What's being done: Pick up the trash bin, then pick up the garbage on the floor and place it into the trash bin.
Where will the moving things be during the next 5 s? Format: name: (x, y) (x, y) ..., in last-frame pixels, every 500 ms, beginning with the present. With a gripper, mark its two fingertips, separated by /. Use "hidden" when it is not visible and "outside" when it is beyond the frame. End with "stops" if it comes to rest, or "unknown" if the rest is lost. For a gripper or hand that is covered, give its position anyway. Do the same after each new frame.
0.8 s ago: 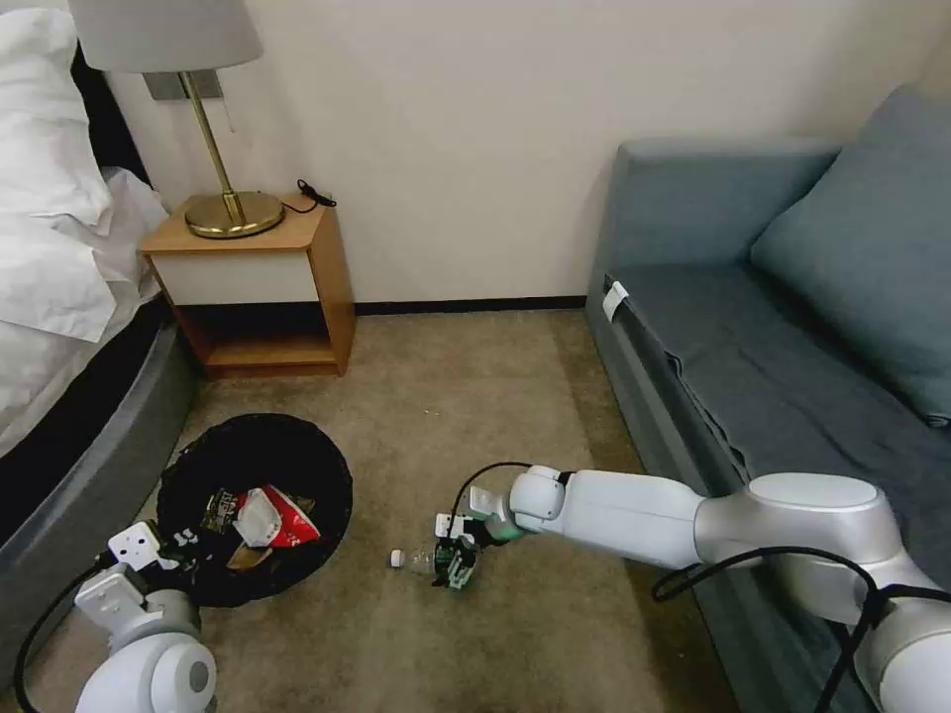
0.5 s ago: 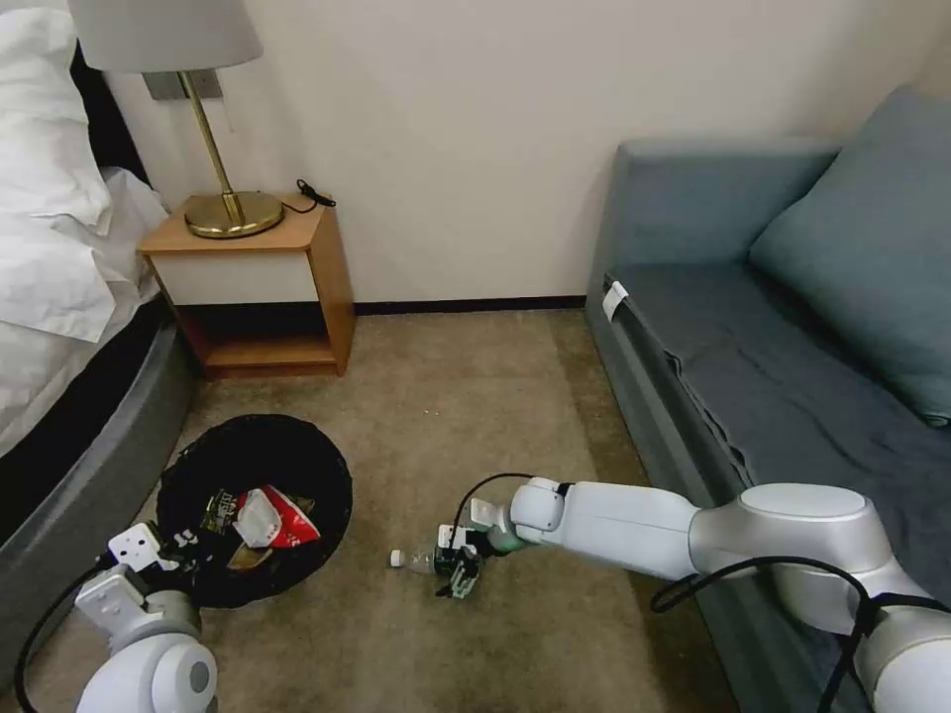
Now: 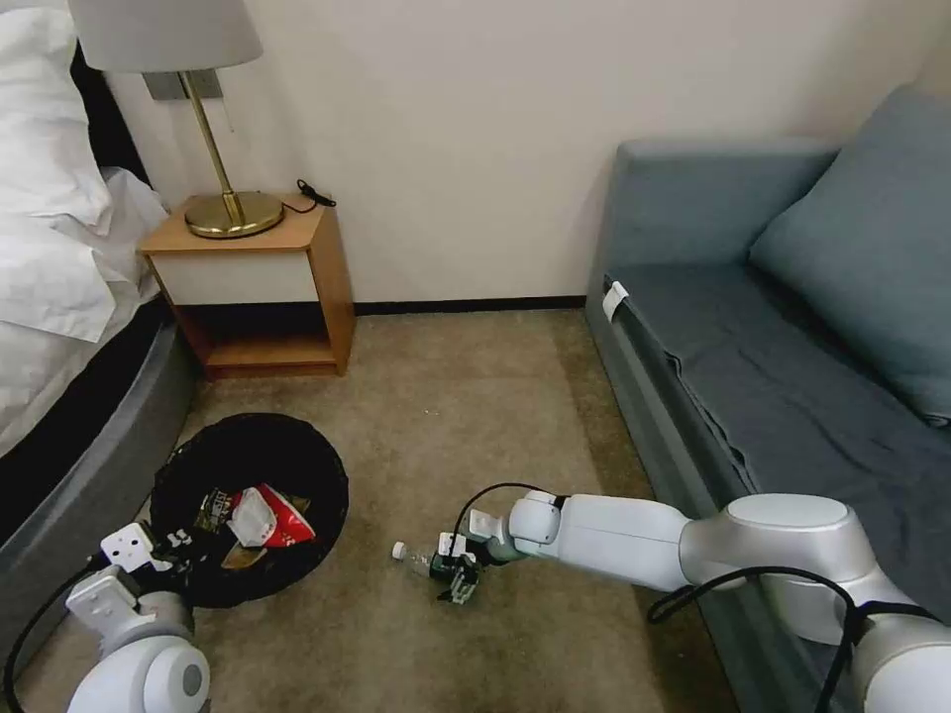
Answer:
trash bin with black liner: (250, 510) (245, 510) (247, 511) (249, 512) (253, 513) (258, 513) (265, 518) (279, 536) (292, 549) (294, 543) (296, 538)
clear plastic bottle: (432, 567) (432, 573) (428, 509) (423, 445) (337, 430) (224, 467) (252, 488) (275, 535) (294, 571) stops
robot's left gripper: (172, 526)/(174, 525) (168, 526)/(170, 525) (167, 529)/(169, 527) (166, 527)/(169, 525) (182, 527)/(185, 526) (183, 527)/(185, 526) (185, 525)/(187, 524) (212, 545)/(213, 544) (228, 575)/(232, 570) (177, 528)/(217, 504) (186, 472)/(256, 464)
robot's right gripper: (448, 545)/(442, 597) (445, 555)/(441, 589) (441, 570)/(440, 577) (467, 500)/(466, 505) (349, 401)/(346, 406) (267, 483)/(264, 490) (286, 460)/(264, 502) (293, 413)/(255, 478) (307, 400)/(266, 462) (344, 380)/(302, 437) (490, 301)/(432, 337)

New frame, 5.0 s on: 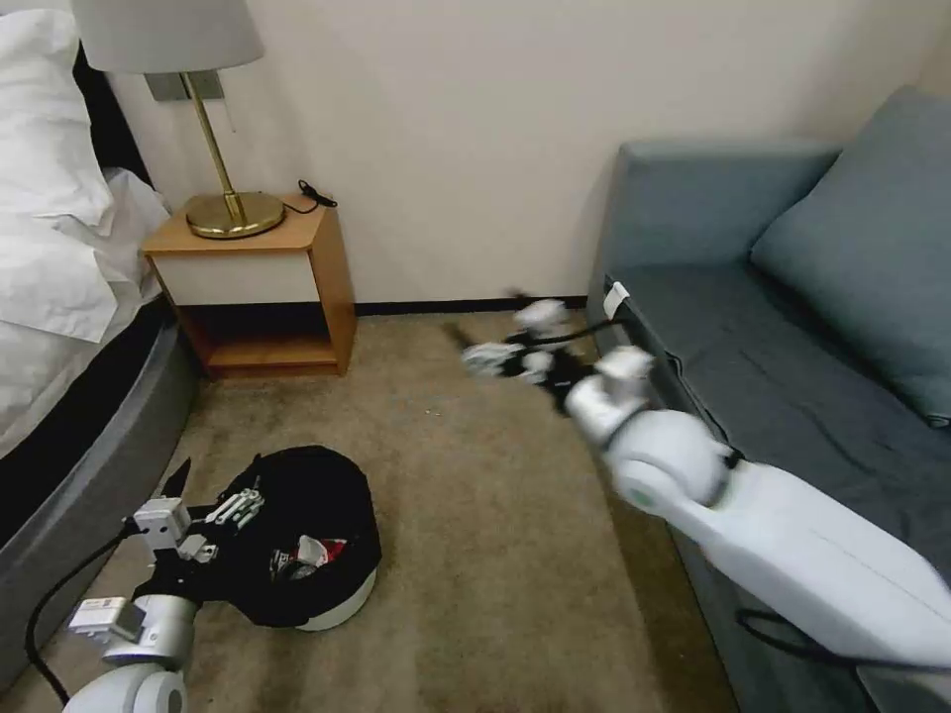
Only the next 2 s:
robot's left gripper: (186, 472)/(256, 464) (206, 462)/(277, 460) (192, 466)/(268, 457) (200, 471)/(275, 460) (201, 470)/(276, 459)
robot's right gripper: (490, 301)/(432, 337) (755, 324)/(658, 332) (741, 392)/(649, 385) (721, 410)/(633, 404) (717, 413)/(629, 407)

